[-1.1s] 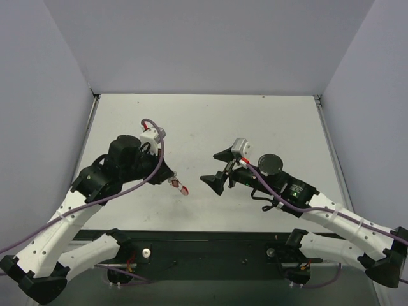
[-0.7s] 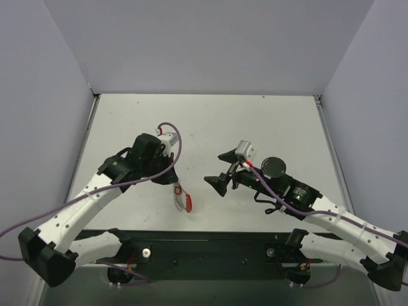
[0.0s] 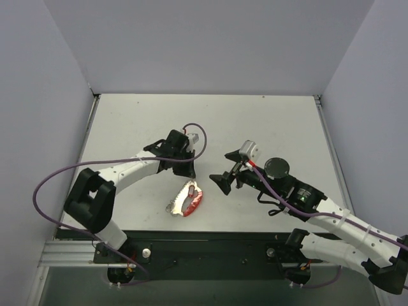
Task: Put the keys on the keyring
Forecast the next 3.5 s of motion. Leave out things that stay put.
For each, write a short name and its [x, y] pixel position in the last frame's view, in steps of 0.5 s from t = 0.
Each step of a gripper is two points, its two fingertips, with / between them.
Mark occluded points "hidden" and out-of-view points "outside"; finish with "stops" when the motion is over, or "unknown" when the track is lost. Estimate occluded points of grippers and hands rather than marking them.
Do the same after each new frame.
wire keyring with red handle: [186, 198] [194, 185] [196, 181] stops
robot's left gripper: [194, 176]/[194, 176] [206, 166]/[206, 166] [200, 147]/[215, 150] [185, 135]/[204, 140] [163, 134]/[185, 138] [148, 148]/[170, 150] [146, 155]/[168, 157] [144, 157]/[166, 158]
robot's right gripper: [210, 173]/[224, 155] [214, 172]/[228, 155] [215, 173]/[229, 156] [215, 174]/[232, 154] [217, 174]/[234, 154] [225, 169]/[245, 153] [252, 154]/[278, 151] [276, 153]/[302, 158]

